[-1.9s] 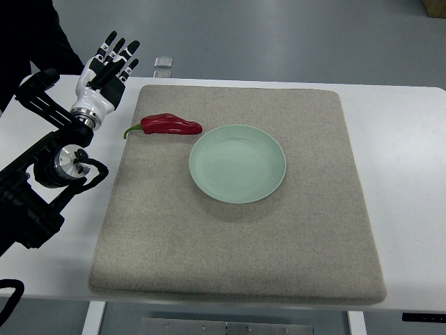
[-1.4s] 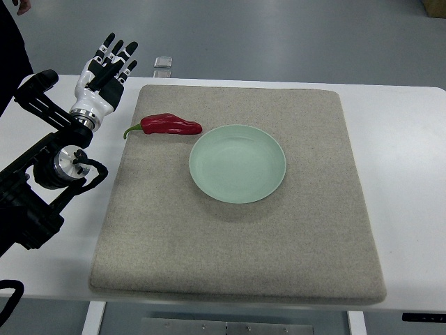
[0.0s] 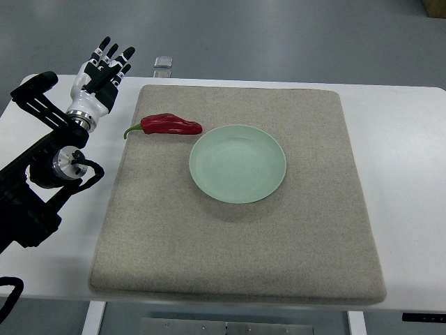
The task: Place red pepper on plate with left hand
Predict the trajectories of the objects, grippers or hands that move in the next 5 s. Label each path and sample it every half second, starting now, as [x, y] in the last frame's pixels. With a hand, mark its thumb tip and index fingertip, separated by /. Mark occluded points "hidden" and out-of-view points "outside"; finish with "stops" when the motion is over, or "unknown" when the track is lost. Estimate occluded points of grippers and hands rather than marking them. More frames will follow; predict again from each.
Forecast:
left robot hand: [120, 66]/[109, 38] [153, 58]/[126, 27] [172, 78]/[151, 27] [174, 100]/[163, 41] [155, 117]/[161, 60] [155, 130]/[167, 77] [156, 131]/[167, 90] [159, 134]/[170, 99] [161, 135]/[171, 105] [162, 134]/[171, 109] [162, 134]/[172, 113]

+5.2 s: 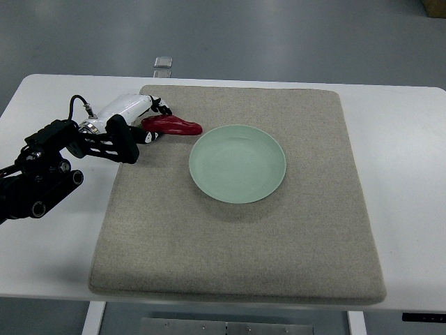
red pepper: [169, 126] [169, 126] [173, 120] [189, 124] [212, 137] [234, 151] [241, 157] stops
left robot hand: [162, 134]/[171, 114] [163, 133]/[171, 114] [168, 126]/[175, 108] [184, 130]/[192, 112] [205, 143]/[216, 126] [226, 156]/[240, 139] [233, 161]/[247, 145] [234, 161]/[248, 145] [226, 169]/[257, 117] [221, 117]/[221, 51] [180, 66]/[143, 20]

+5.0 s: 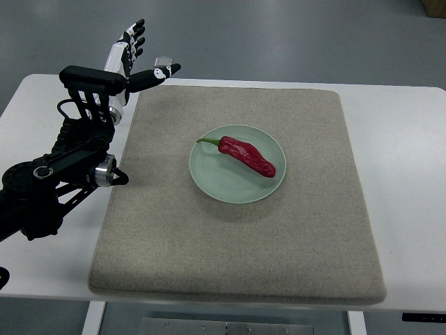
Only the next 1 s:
left robot hand: [180, 66]/[143, 20] [157, 61]/[120, 37] [139, 63]/[119, 36]

